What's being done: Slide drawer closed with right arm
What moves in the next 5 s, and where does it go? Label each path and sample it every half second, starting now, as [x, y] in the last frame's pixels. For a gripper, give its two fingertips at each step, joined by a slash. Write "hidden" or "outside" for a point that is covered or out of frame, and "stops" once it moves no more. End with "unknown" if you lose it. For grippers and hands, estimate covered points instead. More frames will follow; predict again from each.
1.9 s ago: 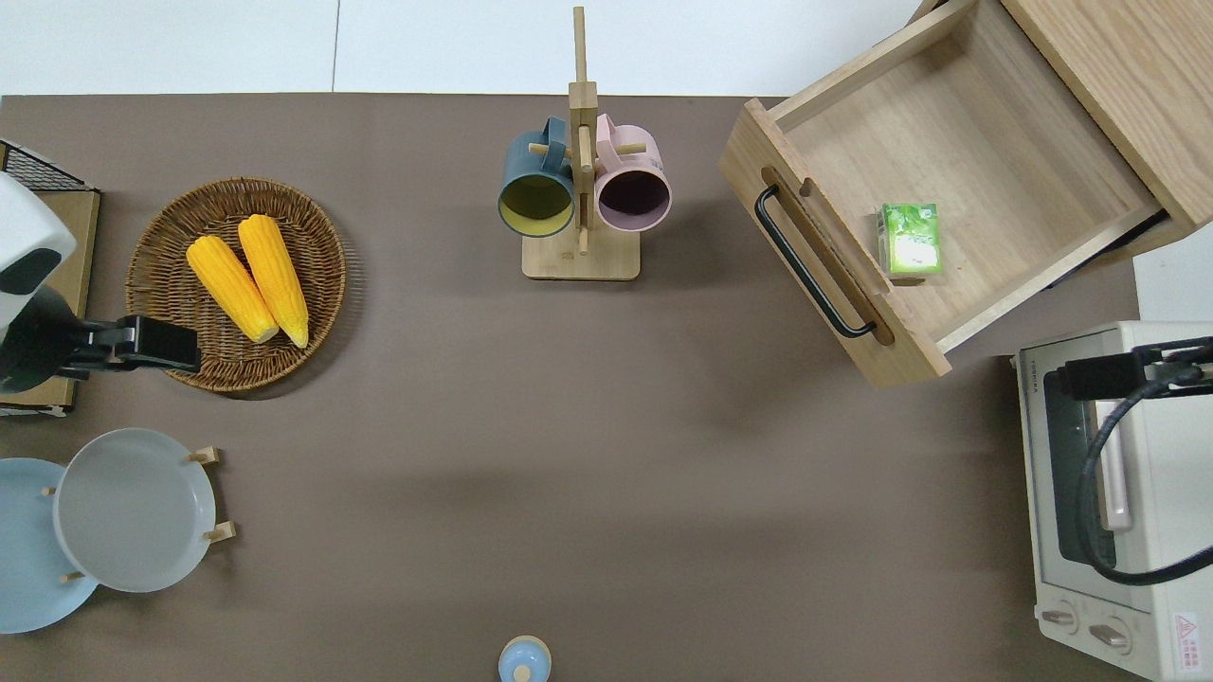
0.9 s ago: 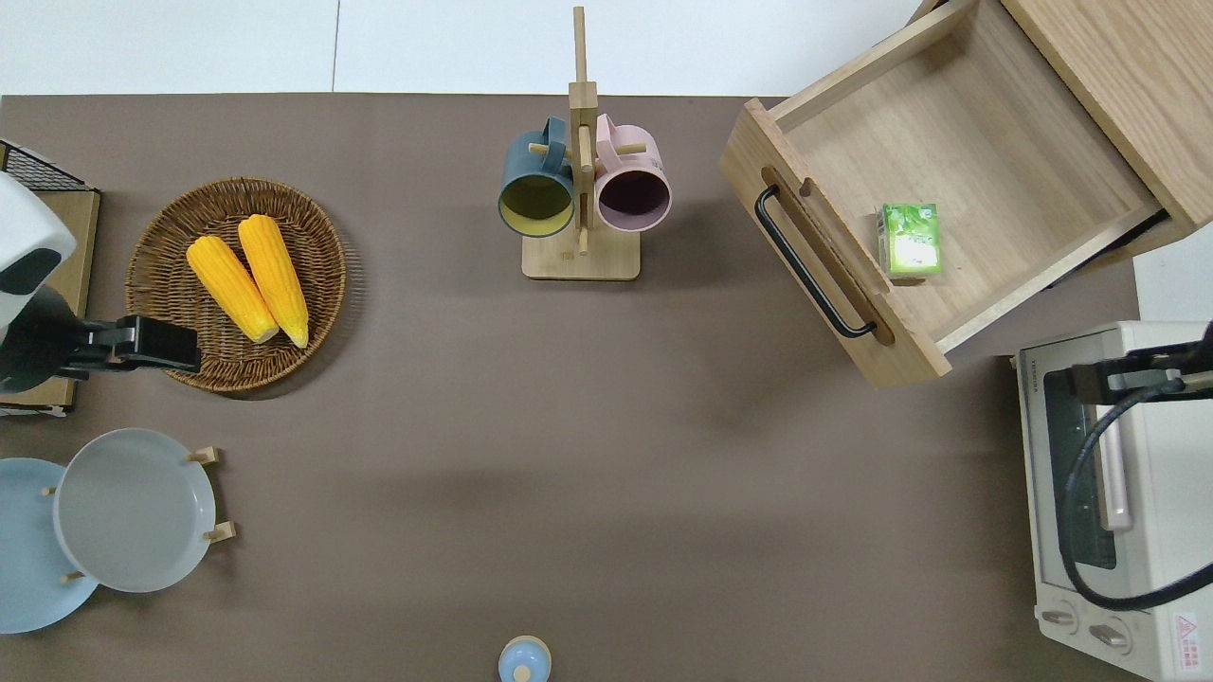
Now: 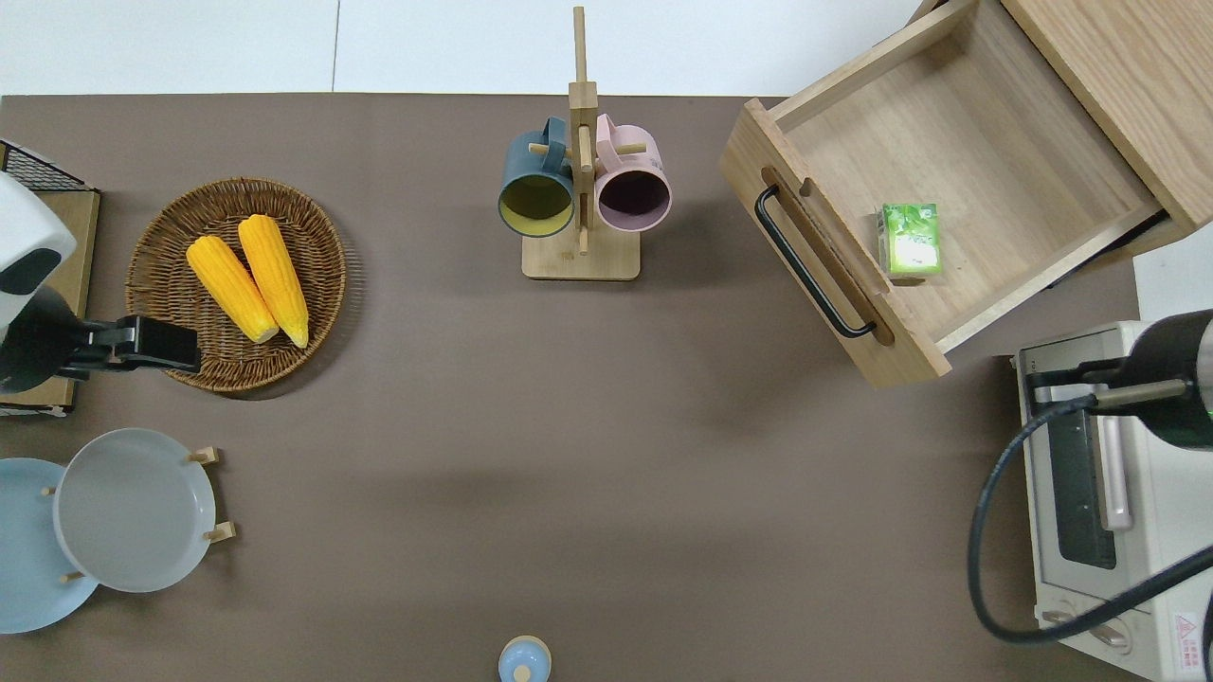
robot's right gripper: [1006, 401]/[1005, 401] [923, 426]/[922, 426] [800, 448]/[799, 448] [724, 444]/[723, 444] [703, 421]/[702, 420] [700, 408]/[699, 407] [724, 400]/[724, 400] [769, 381]/[769, 380] [805, 367]/[805, 367] [820, 362]/[819, 361] [823, 360]/[822, 360]

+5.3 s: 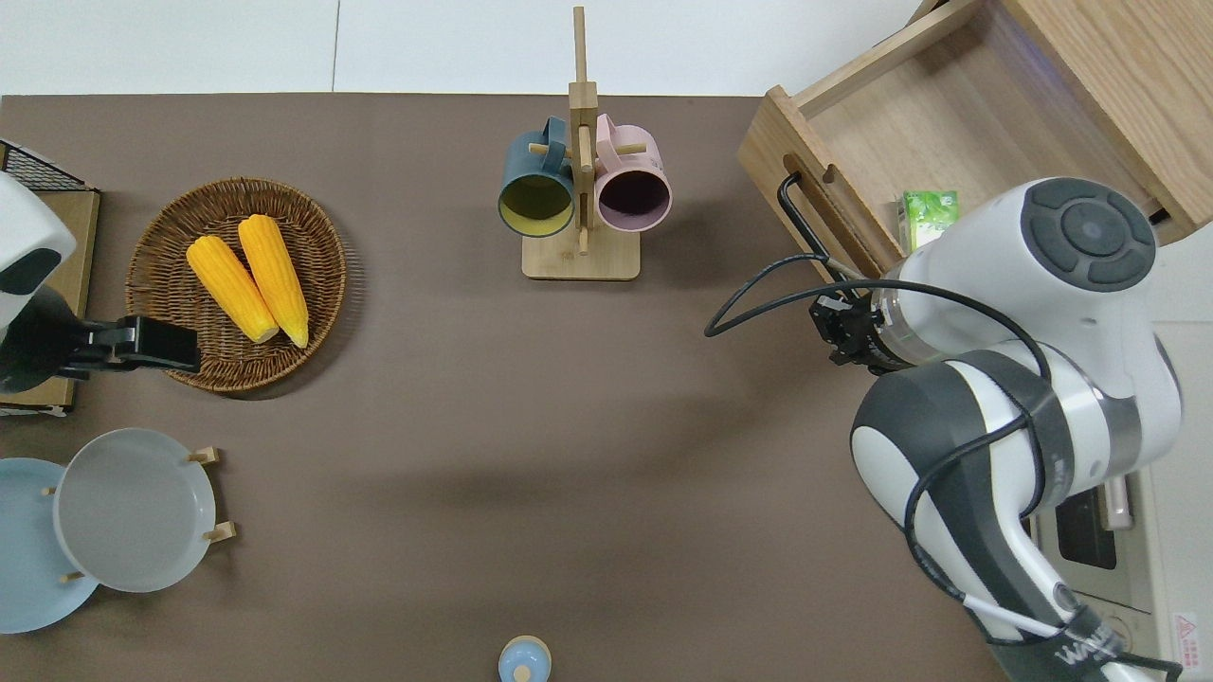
wooden drawer with black handle: [955, 178] [987, 159] [1016, 141] [1049, 120] [1070, 107] [1089, 96] [1109, 84] stops
small green carton: [929, 227] [961, 206] [991, 188] [1023, 169] [1043, 155] hidden hidden hidden hidden hidden hidden
robot's right gripper: [839, 355]/[839, 355] [872, 336]/[872, 336] [918, 323]/[917, 322] [959, 308]/[958, 307] [986, 299]/[986, 299] [1022, 288]/[1022, 288] [1059, 283]/[1058, 282] [1064, 282]/[1063, 282] [1056, 287]/[1055, 287] [1020, 295]/[1019, 294] [1037, 317]/[1035, 317]

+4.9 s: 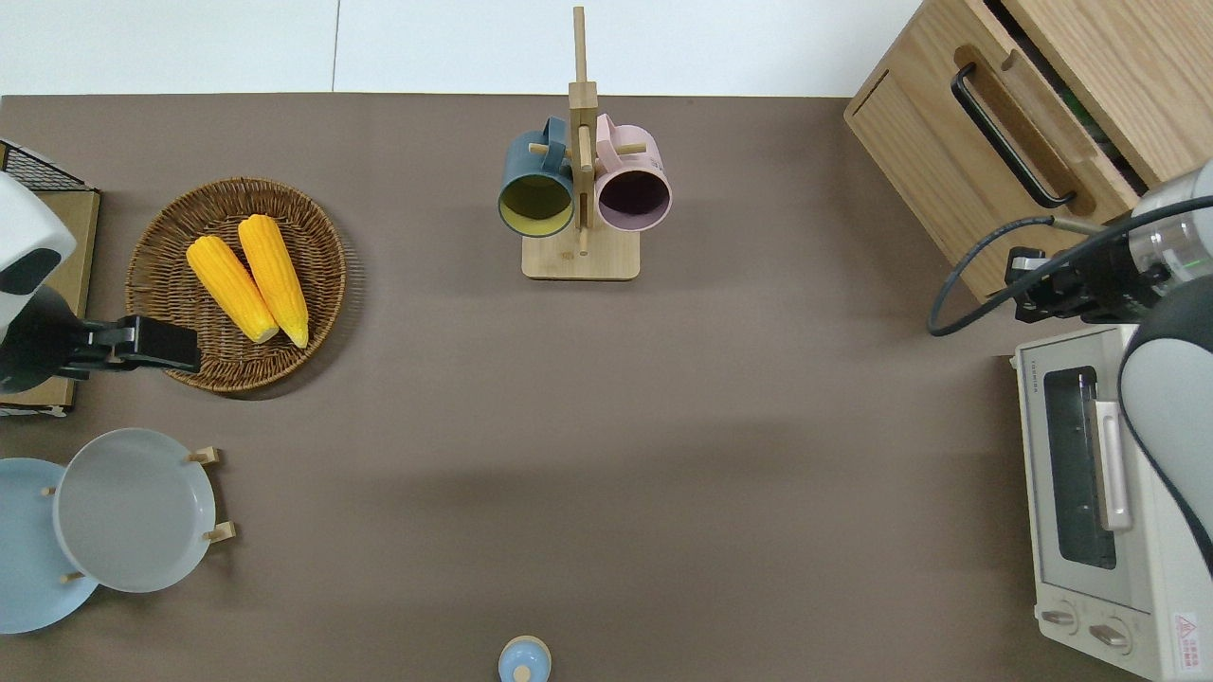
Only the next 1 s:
robot's right gripper: [1026, 309]/[1025, 308] [1104, 336]/[1049, 329] [1178, 345]/[1066, 348]

